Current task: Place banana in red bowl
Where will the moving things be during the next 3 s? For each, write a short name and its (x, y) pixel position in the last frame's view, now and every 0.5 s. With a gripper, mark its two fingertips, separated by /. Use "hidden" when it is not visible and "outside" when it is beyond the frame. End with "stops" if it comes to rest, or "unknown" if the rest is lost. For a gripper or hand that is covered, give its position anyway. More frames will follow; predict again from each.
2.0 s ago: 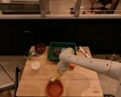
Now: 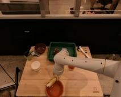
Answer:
yellow banana: (52, 82) (51, 84) (52, 86) (52, 87) (52, 87) (52, 88) (55, 87)
robot's right gripper: (56, 80)/(55, 79) (55, 80)/(54, 80) (55, 82)/(54, 82) (55, 83)/(54, 83) (56, 84)/(53, 83) (61, 86)/(49, 82) (62, 86)/(48, 81)

